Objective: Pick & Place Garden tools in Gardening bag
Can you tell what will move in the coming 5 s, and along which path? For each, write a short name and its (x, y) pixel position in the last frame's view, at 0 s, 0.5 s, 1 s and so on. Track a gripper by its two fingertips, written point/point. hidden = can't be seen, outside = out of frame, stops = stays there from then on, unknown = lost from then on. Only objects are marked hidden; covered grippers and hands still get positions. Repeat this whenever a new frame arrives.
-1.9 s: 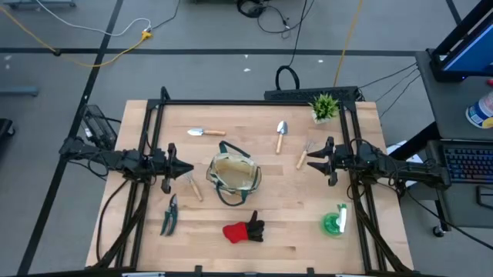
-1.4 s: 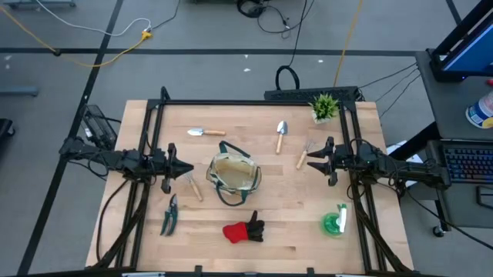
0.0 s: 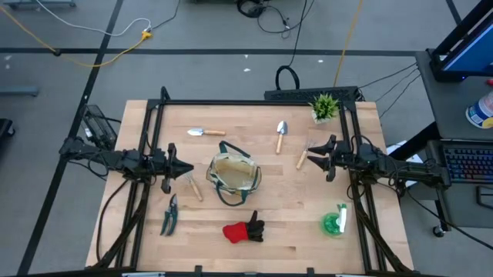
robot's right gripper: (305, 159)/(306, 153) (305, 159)/(306, 153) (309, 150)/(310, 144) (319, 145)/(319, 138) (297, 154)/(296, 146) (292, 172)/(289, 163) (302, 181)/(300, 172) (321, 191)/(323, 185) (329, 196)/(335, 193) (339, 209)/(346, 206) (345, 217)/(352, 215)

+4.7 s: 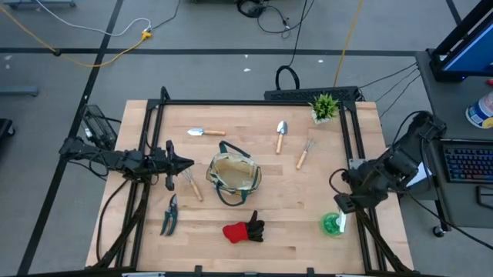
green spray bottle: (334, 222) (334, 222) (334, 222) (334, 222) (334, 222) (335, 223) (336, 224) (326, 221) (308, 215) (287, 208) (257, 185)
robot's right gripper: (346, 214)/(353, 212) (342, 216)/(350, 214) (340, 214)/(348, 211) (342, 213)/(350, 211) (339, 215)/(347, 213) (339, 215)/(346, 213) (341, 214)/(345, 213) (343, 213)/(345, 212) (333, 209)/(335, 207) (296, 196)/(296, 195) (277, 175)/(277, 173)

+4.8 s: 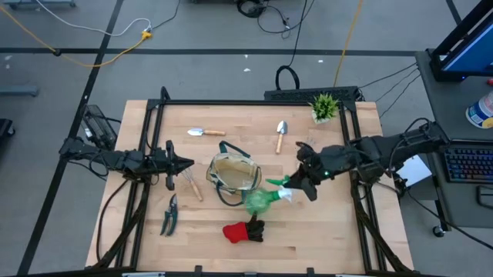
green spray bottle: (266, 198) (247, 170) (238, 161) (233, 155) (229, 145) (228, 145) (230, 147) (232, 149) stops
robot's left gripper: (194, 162)/(194, 164) (194, 162)/(194, 164) (194, 162)/(194, 164) (194, 161)/(194, 162) (170, 140)/(169, 142) (169, 134)/(168, 135) (207, 137)/(207, 139) (224, 141)/(225, 143) (231, 145)/(231, 147) (240, 148)/(241, 154) (245, 146)/(247, 162)
robot's right gripper: (283, 185)/(283, 184) (272, 162)/(272, 159) (265, 161)/(265, 158) (257, 158)/(256, 155) (255, 152)/(255, 149) (254, 150)/(254, 147) (255, 152)/(255, 148) (256, 154)/(256, 150) stops

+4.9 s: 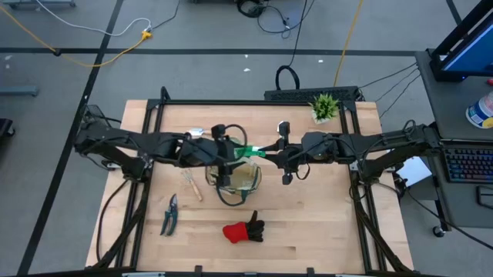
green spray bottle: (233, 150) (232, 151) (231, 151) (230, 151) (230, 151) (230, 151) (225, 151) (224, 154) (232, 158) (238, 160) (237, 158)
robot's left gripper: (243, 146)/(245, 161) (249, 144)/(251, 161) (250, 148)/(252, 161) (248, 144)/(249, 157) (249, 147)/(250, 156) (249, 148)/(250, 157) (244, 149)/(246, 158) (239, 153)/(240, 162) (249, 156)/(250, 165) (255, 155)/(257, 164) (247, 149)/(248, 157)
robot's right gripper: (259, 155)/(258, 151) (254, 157)/(254, 154) (252, 157)/(252, 154) (252, 158)/(252, 155) (251, 159)/(251, 156) (251, 158)/(251, 153) (252, 153)/(253, 146) (258, 141)/(260, 134) (258, 140)/(260, 134) (261, 141)/(263, 134) (262, 144)/(264, 137)

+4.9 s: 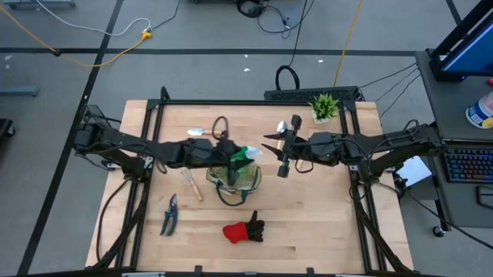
green spray bottle: (238, 158) (233, 158) (229, 158) (226, 158) (226, 160) (225, 163) (220, 162) (217, 161) (217, 159) (217, 160) (219, 167)
robot's left gripper: (251, 152)/(253, 160) (235, 149)/(237, 156) (236, 152)/(238, 159) (237, 150)/(239, 157) (237, 156)/(239, 163) (236, 158)/(238, 165) (228, 156)/(231, 164) (227, 155)/(229, 164) (225, 150)/(229, 162) (226, 150)/(230, 164) (224, 152)/(228, 166)

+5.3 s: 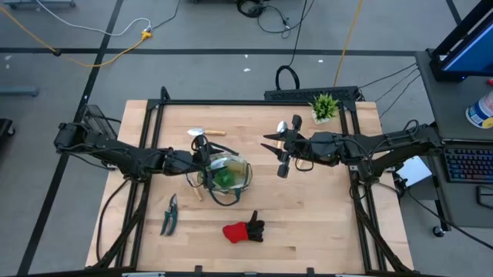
robot's left gripper: (224, 152)/(228, 166) (217, 133)/(223, 149) (198, 142)/(199, 155) (197, 170)/(194, 184) (191, 184)/(186, 199) (185, 193)/(178, 208) (180, 195)/(172, 211) stops
robot's right gripper: (261, 144)/(263, 137) (261, 143)/(263, 137) (260, 156)/(261, 149) (262, 193)/(260, 186) (260, 217)/(258, 210) (253, 231)/(250, 222) (248, 239)/(245, 225) (249, 238)/(244, 223) (249, 239)/(244, 224) (258, 233)/(255, 223) (259, 231)/(259, 230)

